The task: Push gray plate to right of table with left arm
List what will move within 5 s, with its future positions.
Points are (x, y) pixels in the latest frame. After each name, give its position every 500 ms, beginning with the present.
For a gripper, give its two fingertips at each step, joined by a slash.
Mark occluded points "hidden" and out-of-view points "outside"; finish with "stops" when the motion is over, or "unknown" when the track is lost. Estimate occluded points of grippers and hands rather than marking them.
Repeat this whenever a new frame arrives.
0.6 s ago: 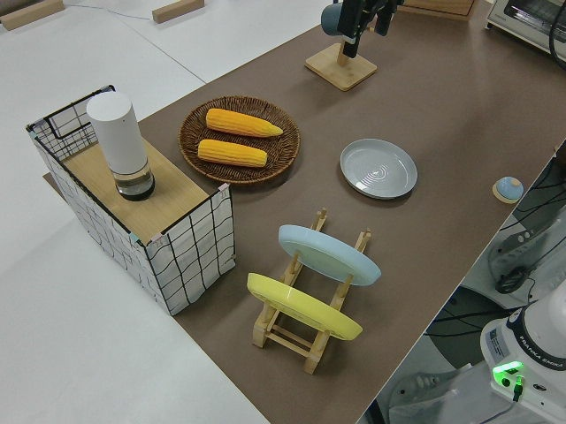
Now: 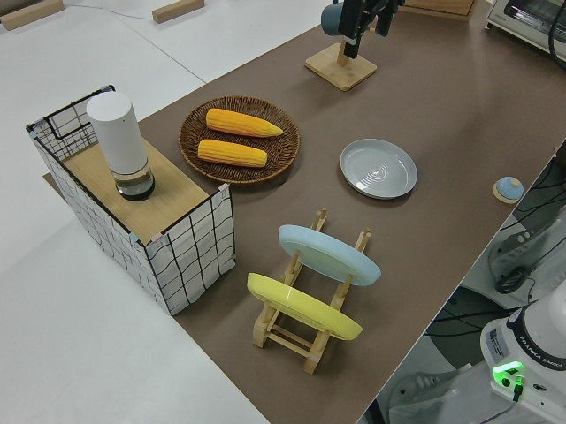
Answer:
gray plate: (378, 169) (378, 169) (378, 169) (378, 169) (378, 169) (379, 169) (380, 170) (381, 171) (396, 157) (419, 137) (438, 117)
black robot gripper: (350, 57)/(382, 34) (348, 86)/(378, 63) (345, 115)/(373, 91) (348, 157)/(374, 131) (354, 190)/(379, 163) (358, 202)/(379, 177) (360, 198)/(375, 182) (363, 195)/(370, 187) (379, 179)/(383, 175) (402, 158)/(406, 154) (423, 137)/(427, 134)

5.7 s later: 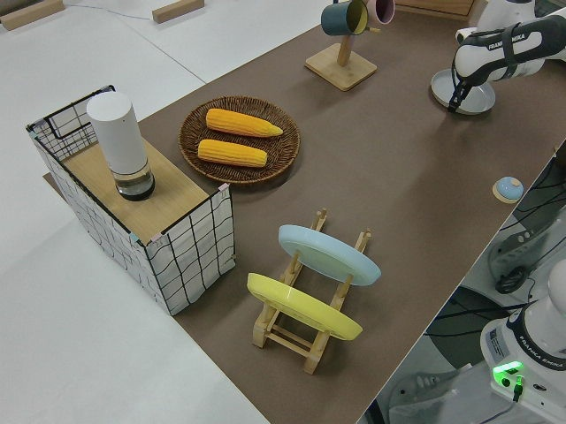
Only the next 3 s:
black robot gripper: (451, 110)/(455, 107) (452, 110)/(455, 106) (442, 111)/(453, 100) (425, 113)/(447, 91) (396, 103)/(420, 81) (366, 93)/(392, 71) (353, 76)/(383, 54)

